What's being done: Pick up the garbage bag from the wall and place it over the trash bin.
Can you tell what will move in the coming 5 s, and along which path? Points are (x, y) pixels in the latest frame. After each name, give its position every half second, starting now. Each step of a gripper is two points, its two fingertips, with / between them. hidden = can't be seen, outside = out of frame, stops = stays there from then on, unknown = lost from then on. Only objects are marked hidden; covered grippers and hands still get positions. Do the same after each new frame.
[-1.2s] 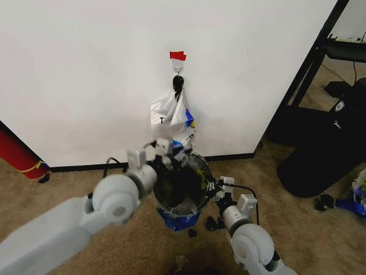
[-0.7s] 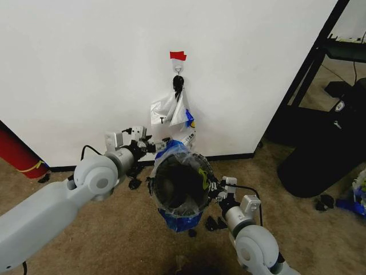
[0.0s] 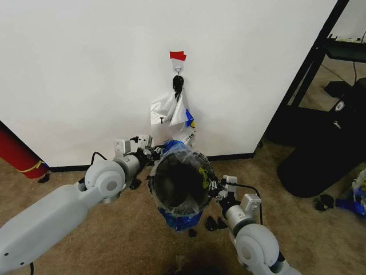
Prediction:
black trash bin: (182, 188) (181, 187) (179, 187) (179, 187) (179, 189) (181, 190) (180, 192) (176, 195) (174, 197) stops
clear and blue garbage bag: (181, 186) (180, 187) (179, 188) (178, 190) (178, 192) (180, 192) (180, 194) (176, 197) (175, 200) stops
robot's left gripper: (163, 146)/(166, 146) (161, 150)/(161, 150) (157, 156)/(157, 156) (150, 155)/(155, 156) (139, 152)/(154, 154) (111, 116)/(131, 112) (73, 144)/(101, 143) (59, 166)/(88, 162) (60, 166)/(88, 162) (80, 167)/(107, 164) (90, 170)/(118, 169)
robot's right gripper: (209, 175)/(209, 175) (208, 175)/(208, 175) (207, 173)/(207, 173) (207, 175)/(206, 175) (207, 177)/(206, 177) (208, 182)/(208, 182) (206, 181)/(206, 181) (202, 185)/(201, 185) (202, 189)/(193, 186) (226, 171)/(206, 169) (284, 175)/(253, 173)

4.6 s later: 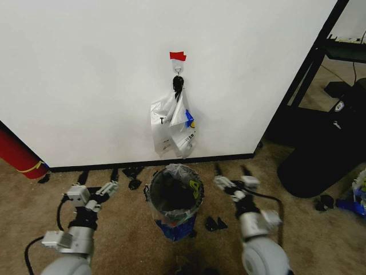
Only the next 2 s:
robot's left gripper: (87, 167)/(113, 165) (89, 170)/(117, 168) (92, 168)/(120, 167) (96, 167)/(124, 166) (99, 168)/(127, 168)
robot's right gripper: (237, 166)/(215, 165) (289, 176)/(257, 174) (297, 181)/(262, 176) (295, 180)/(260, 176) (292, 182)/(257, 177)

